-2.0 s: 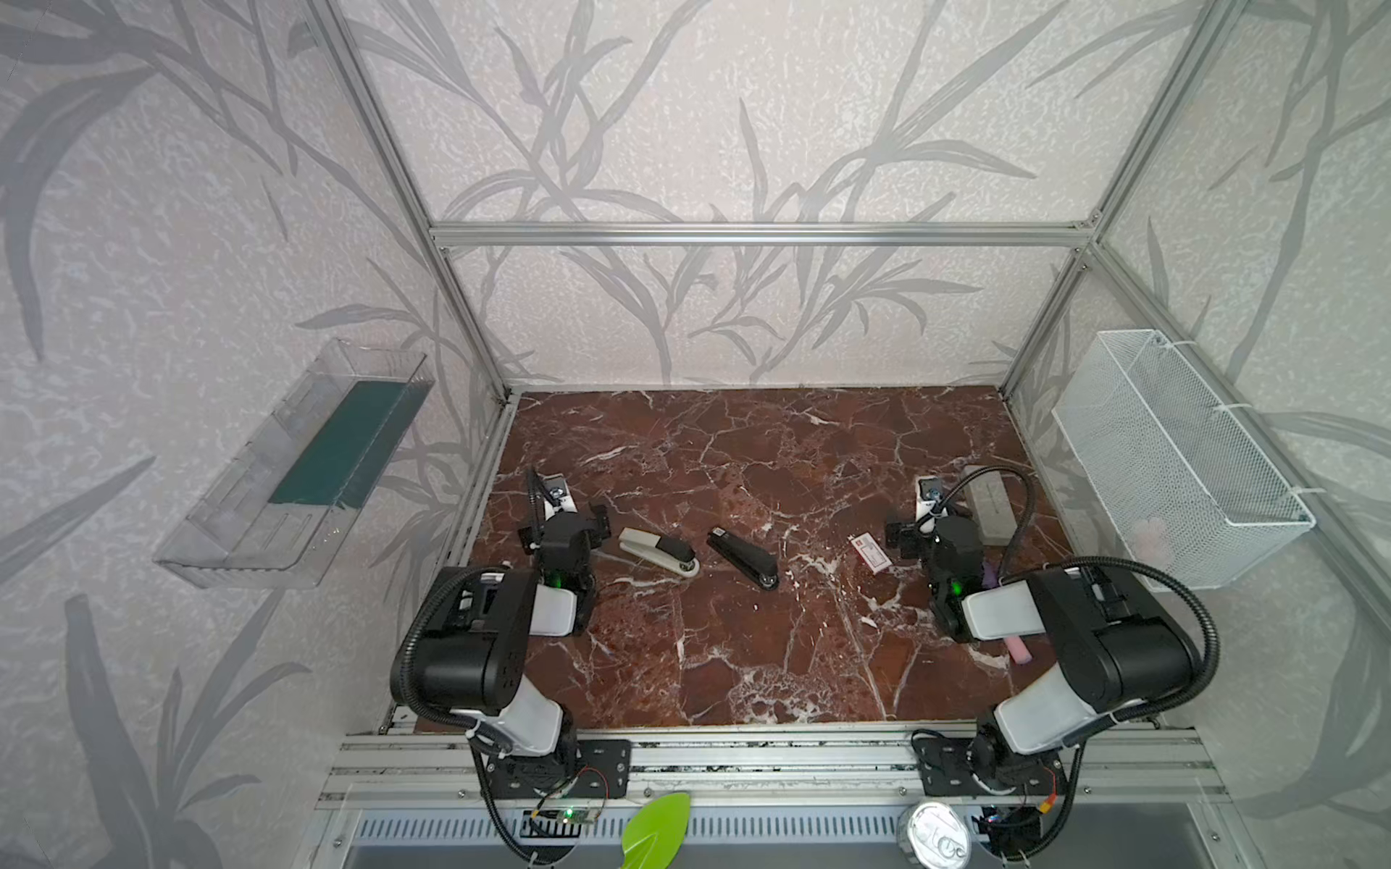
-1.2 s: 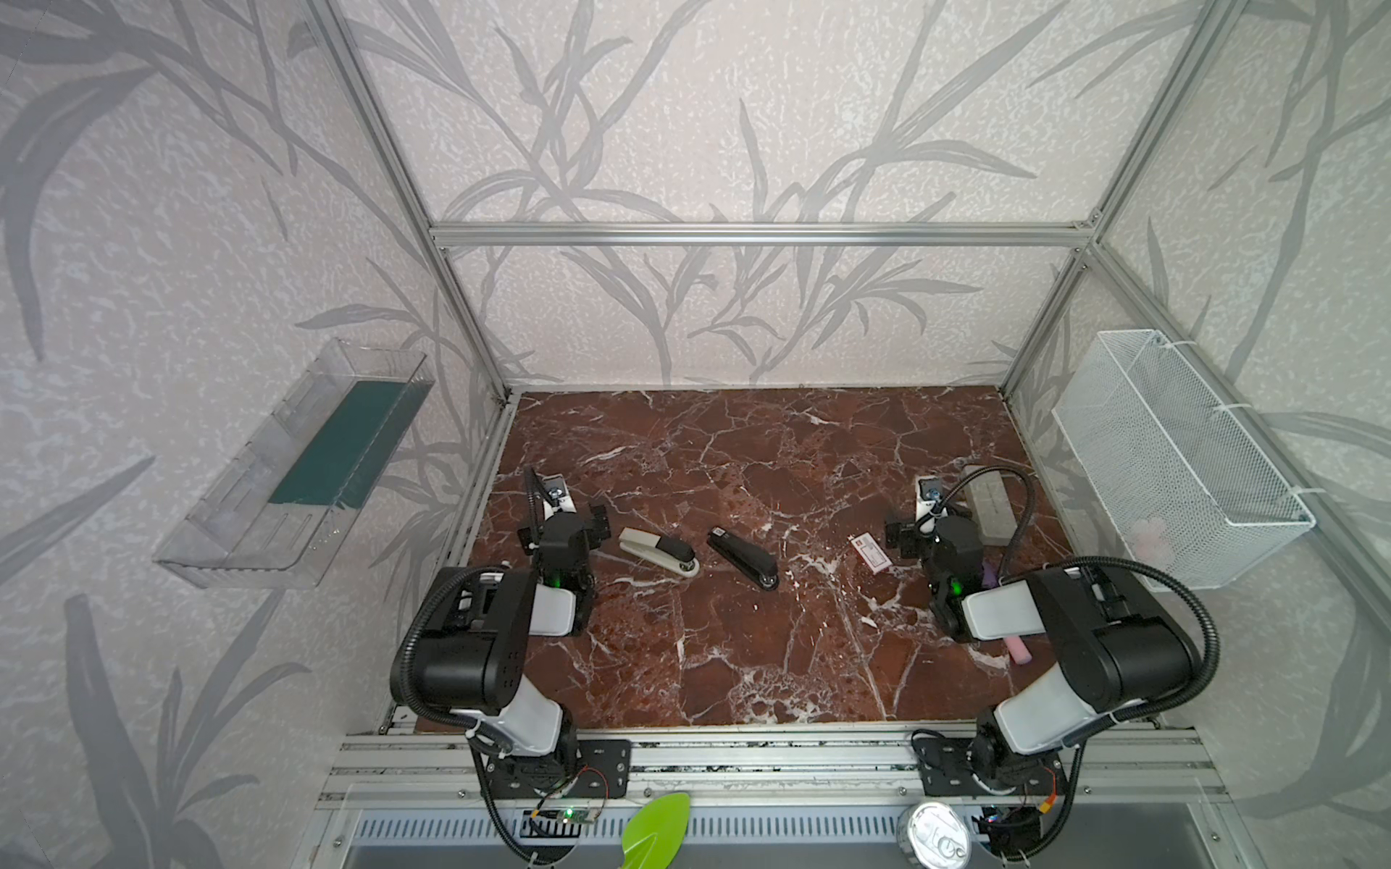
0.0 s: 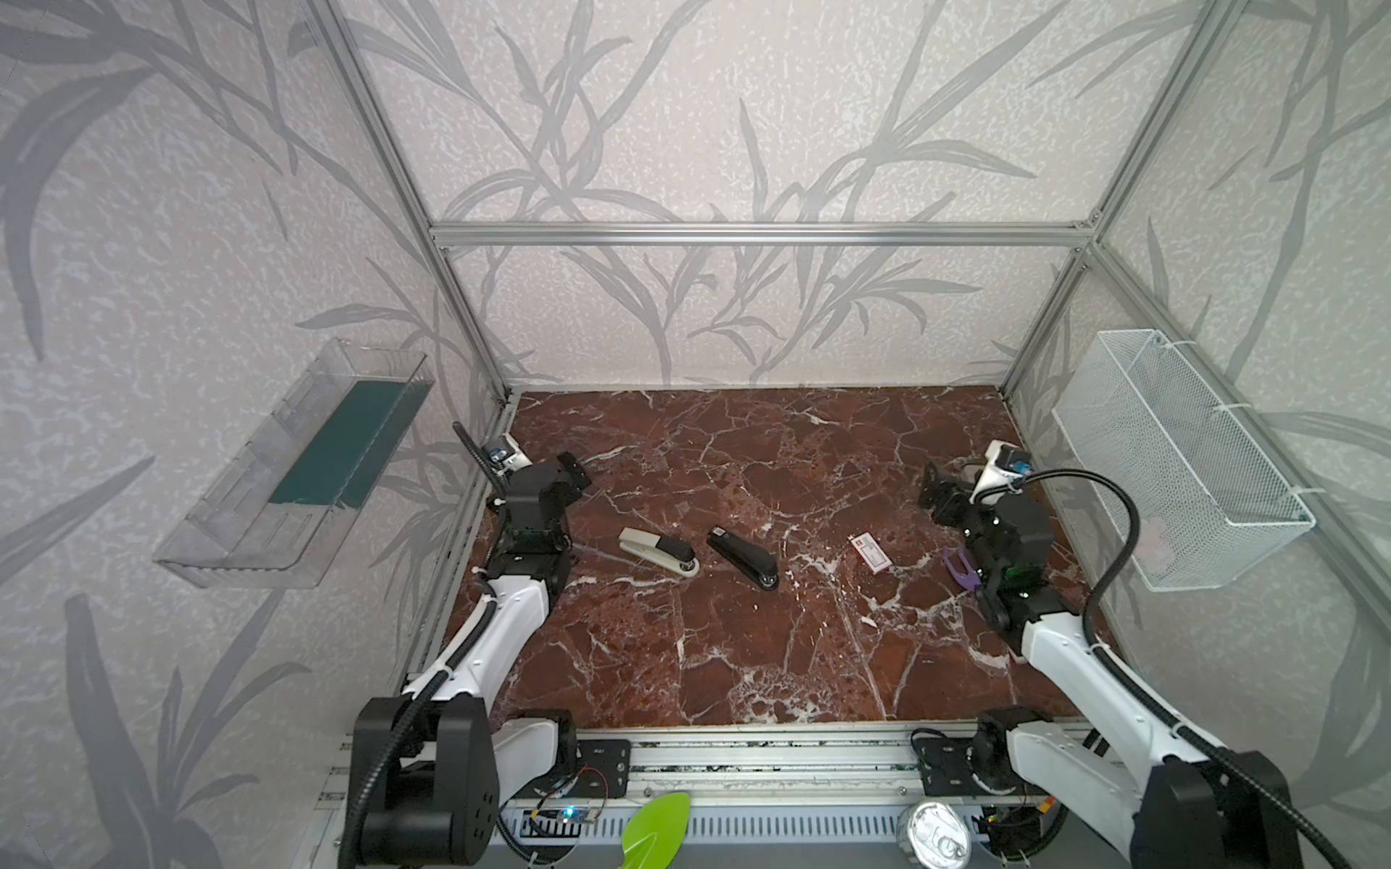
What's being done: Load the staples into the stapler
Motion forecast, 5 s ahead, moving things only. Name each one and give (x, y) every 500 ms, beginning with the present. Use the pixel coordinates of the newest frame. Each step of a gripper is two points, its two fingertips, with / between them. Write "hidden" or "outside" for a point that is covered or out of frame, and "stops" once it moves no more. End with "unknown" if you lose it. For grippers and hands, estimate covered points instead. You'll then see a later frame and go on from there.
black stapler: (743, 556) (743, 556) (743, 556) (743, 556) (751, 553) (763, 539) (769, 526) stops
robot's left gripper: (512, 478)/(560, 449) (607, 528)/(642, 507) (631, 602)/(660, 581) (637, 615)/(665, 592) (654, 616)/(679, 597) (694, 596)/(718, 585) (739, 571)/(762, 565) (762, 569)/(778, 565) (767, 566)/(778, 564) (778, 559)/(779, 558) (774, 555)/(775, 555)
robot's right gripper: (926, 463)/(971, 473) (853, 503)/(876, 505) (762, 549)/(786, 536) (748, 565)/(766, 552) (757, 568)/(768, 561) (775, 548)/(788, 544) (778, 545)/(791, 544) stops

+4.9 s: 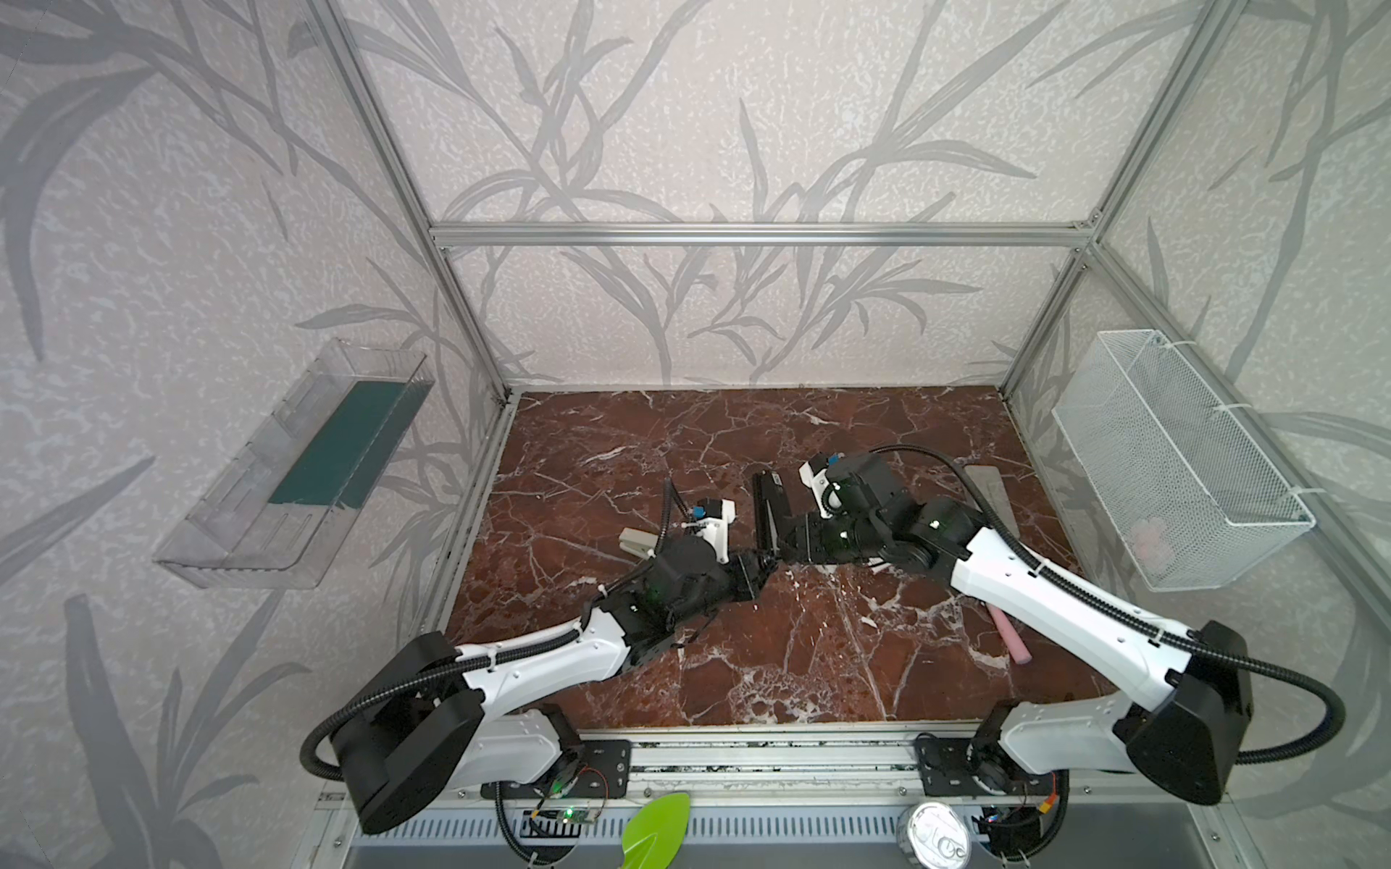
black stapler: (769, 517) (776, 519) (787, 519) (791, 533) (804, 522) (811, 520) (813, 526) (822, 551) (831, 576) (831, 583) (816, 563)
small white staple box: (869, 552) (869, 552) (869, 552) (869, 552) (869, 552) (869, 552) (880, 562) (932, 610) (984, 659) (1015, 689) (1015, 689)
robot's left gripper: (774, 555)/(776, 555) (778, 560)/(780, 560) (786, 560)/(788, 560) (775, 582)/(777, 582) (778, 592)/(780, 592) (784, 599)/(786, 600) (783, 603)/(785, 603) (787, 605)/(789, 605) (787, 619)/(789, 620) (773, 596)/(775, 596) (766, 579)/(767, 578)
robot's right gripper: (783, 540)/(795, 540) (792, 543)/(803, 544) (801, 544)/(813, 545) (829, 515)/(841, 518) (846, 476)/(857, 480) (842, 444)/(851, 450) (830, 453)/(838, 460) (827, 458)/(836, 467) (843, 435)/(857, 447) (854, 474)/(868, 484) (850, 536)/(865, 543)

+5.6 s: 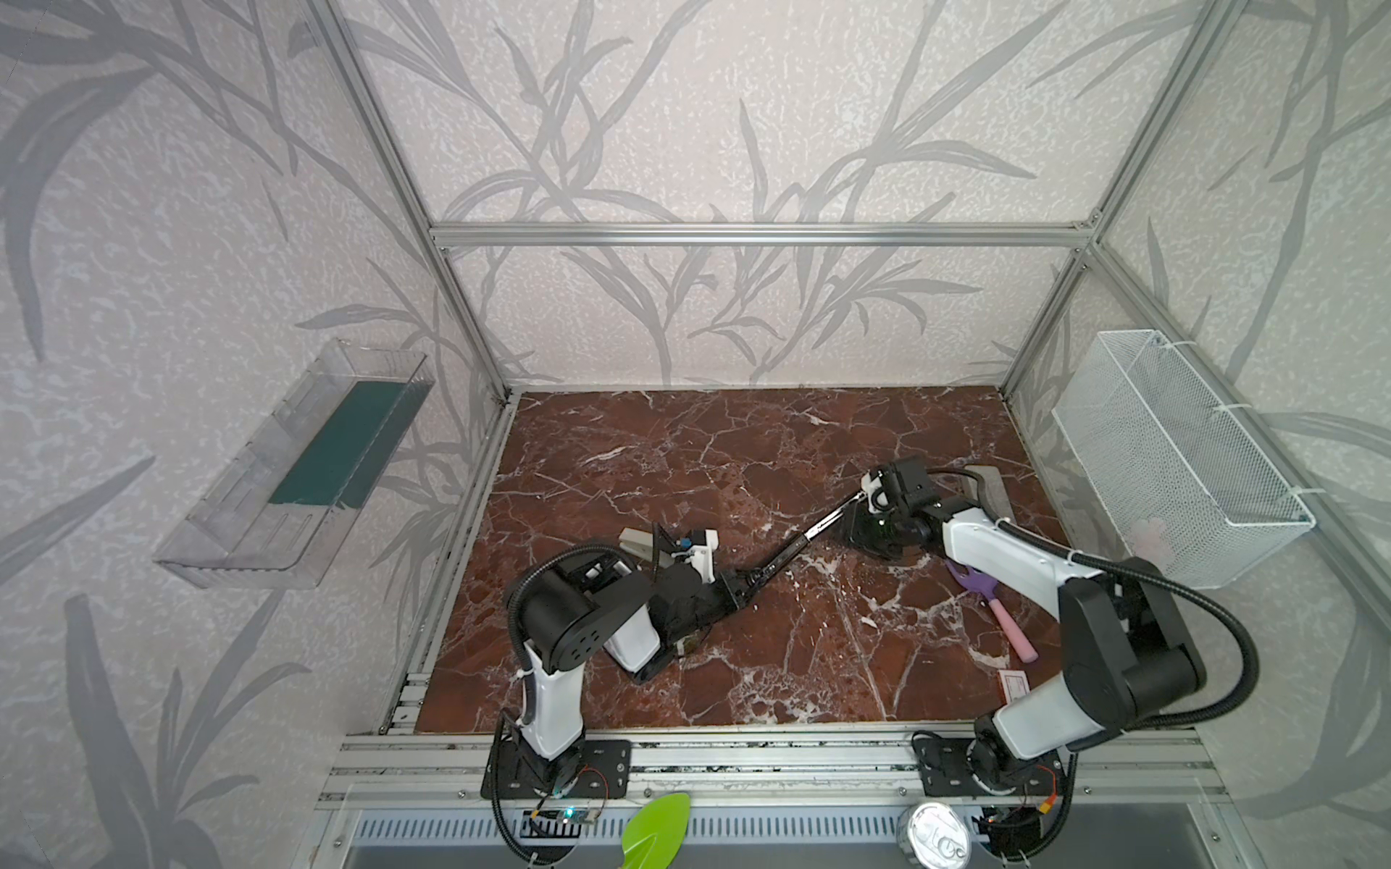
beige stapler: (658, 552) (658, 552) (656, 552) (654, 552) (653, 552) (652, 552) (652, 552) (652, 552) (652, 552) (654, 550) (702, 536)
robot's left gripper: (761, 575)/(762, 574) (758, 574)/(759, 573) (756, 579)/(761, 575) (749, 584)/(757, 577) (743, 589)/(757, 581) (721, 575)/(748, 570) (640, 580)/(677, 569) (589, 633)/(618, 616) (589, 645)/(617, 626) (593, 647)/(621, 628) (634, 607)/(662, 587)
robot's right gripper: (831, 535)/(850, 543) (812, 507)/(830, 517) (806, 493)/(817, 498) (803, 480)/(815, 485) (803, 472)/(823, 478) (822, 464)/(856, 472) (773, 516)/(801, 510) (674, 530)/(700, 516) (651, 550)/(669, 536) (662, 560)/(673, 552) (709, 558)/(721, 552)

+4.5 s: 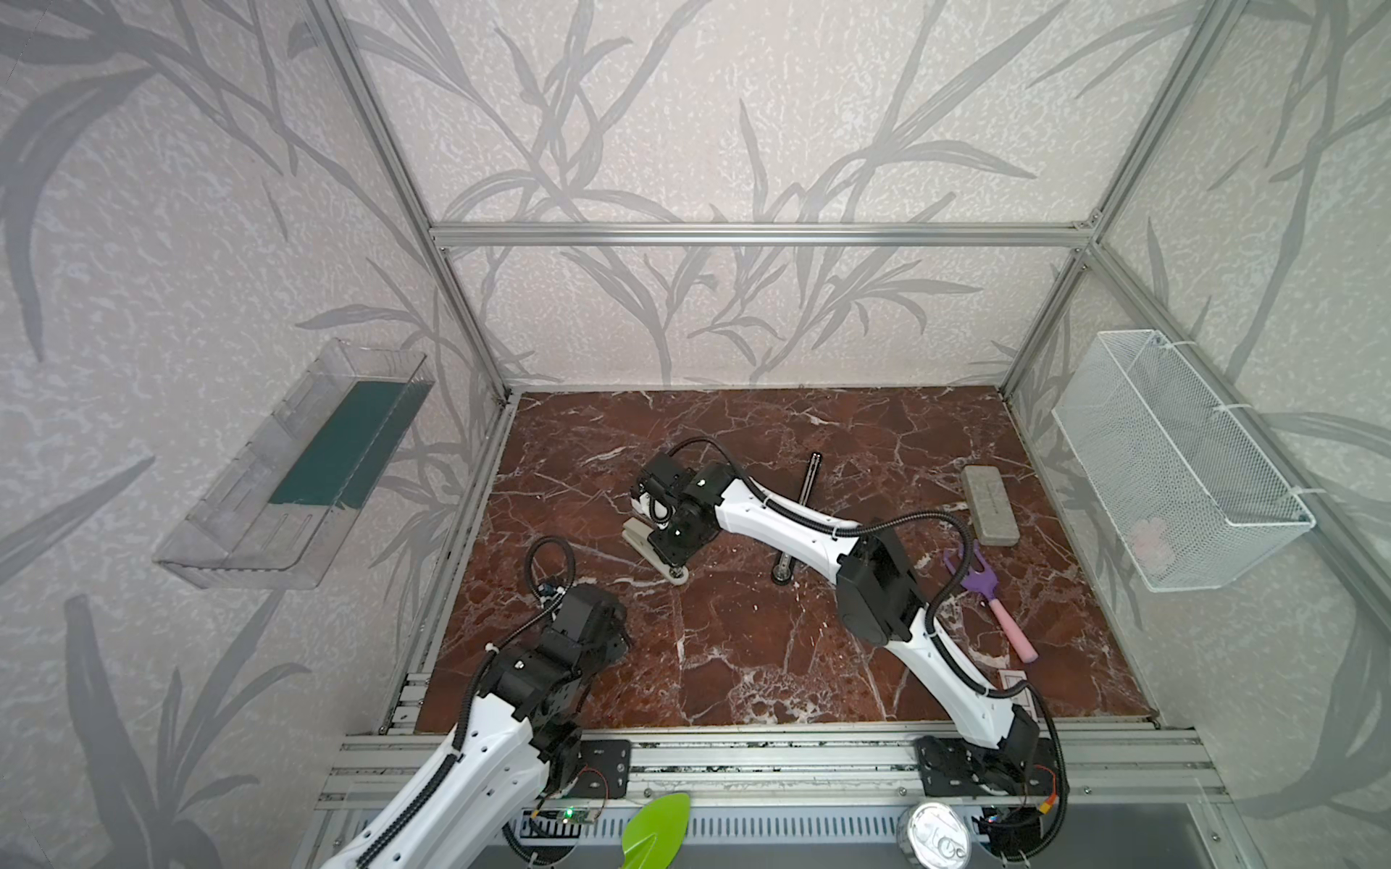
beige stapler: (654, 550) (705, 535) (714, 527) (713, 521) (709, 517) (715, 519) (742, 521) (749, 517) (748, 519) (755, 519) (768, 513)
robot's left gripper: (595, 646)/(622, 626) (638, 605)/(665, 585) (683, 573)/(705, 559) (706, 566)/(722, 556) (717, 564)/(727, 558) (724, 563)/(726, 562) (738, 586)/(740, 585) (752, 600)/(753, 600) stops
robot's right gripper: (663, 560)/(673, 552) (713, 555)/(725, 549) (728, 538)/(741, 535) (722, 534)/(735, 531) (720, 533)/(732, 531) (731, 529)/(743, 528) (768, 460)/(779, 462) (762, 445)/(773, 449) (748, 452)/(758, 456) (760, 458)/(772, 462) (772, 458)/(784, 462)

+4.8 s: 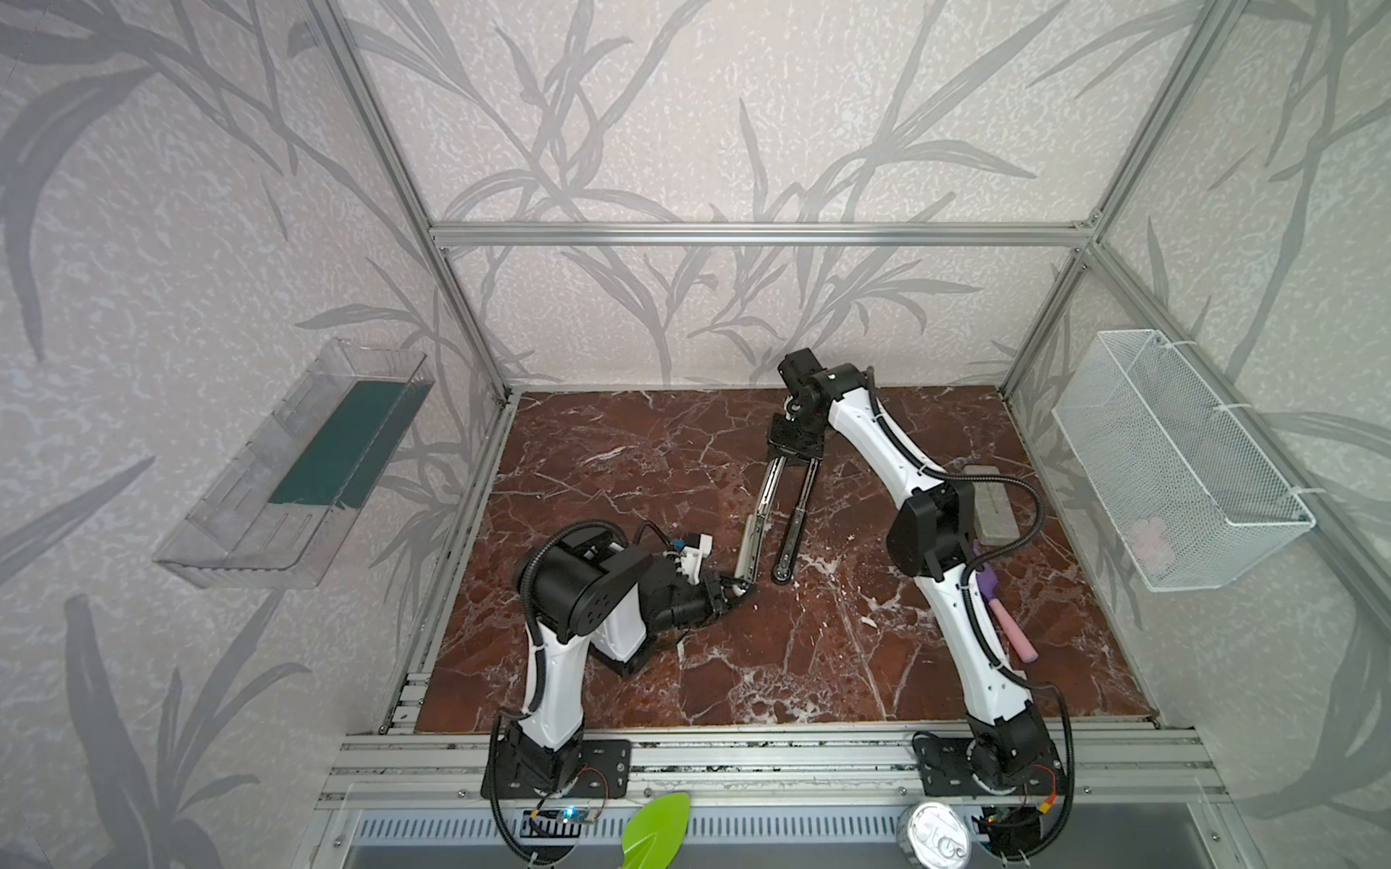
robot's left gripper: (753, 594)/(754, 593) (744, 600)/(750, 595) (729, 613)/(737, 606) (720, 615)/(732, 608) (688, 580)/(712, 573) (693, 566)/(721, 561) (722, 570)/(752, 568) (737, 563)/(766, 563) (755, 561)/(786, 563) (753, 567)/(784, 569) (744, 570)/(775, 572)
robot's right gripper: (771, 457)/(783, 461) (789, 448)/(801, 452) (776, 449)/(787, 453) (763, 454)/(781, 460) (768, 435)/(794, 441) (823, 464)/(852, 468) (926, 531)/(981, 562) (994, 631)/(1042, 685) (986, 642)/(1025, 699) (975, 620)/(1007, 674) (898, 567)/(932, 607)

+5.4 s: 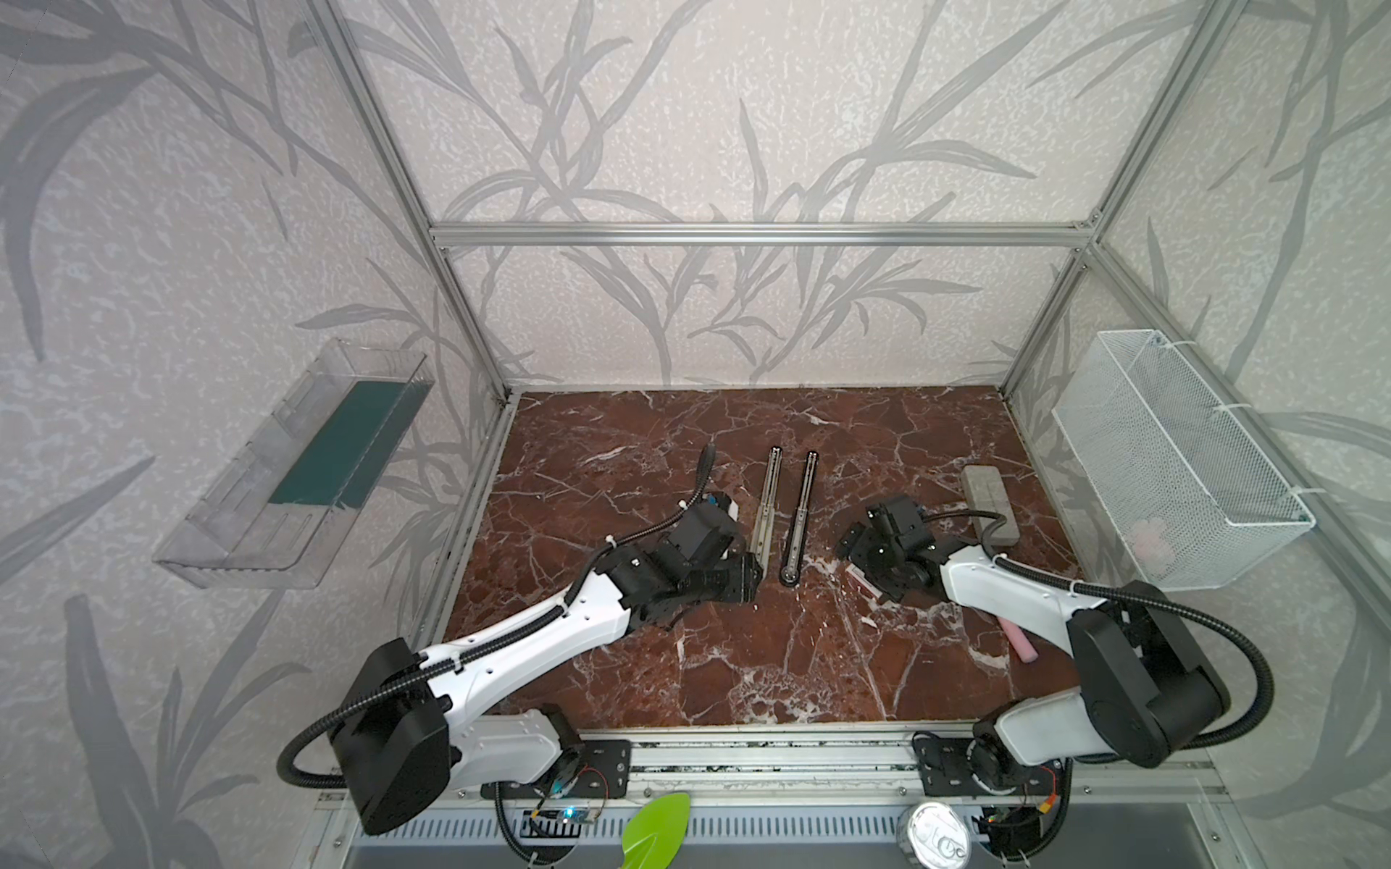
small white staple box: (865, 580) (866, 579) (864, 580) (857, 584) hidden hidden (835, 564) (839, 563) hidden (834, 568) (830, 571)
robot's left gripper: (731, 572)/(762, 573) (758, 559)/(786, 560) (761, 572)/(789, 572) (757, 578)/(785, 577) (756, 580)/(784, 579) (753, 586)/(781, 584) (798, 579)/(827, 578) (811, 581)/(840, 577) (830, 570)/(855, 568) (812, 579)/(839, 577) (810, 579)/(837, 578)
robot's right gripper: (841, 545)/(876, 576) (869, 550)/(905, 574) (856, 556)/(894, 574) (832, 575)/(867, 588) (808, 583)/(842, 595) (803, 564)/(836, 575) (857, 547)/(888, 563) (865, 557)/(896, 574) stops

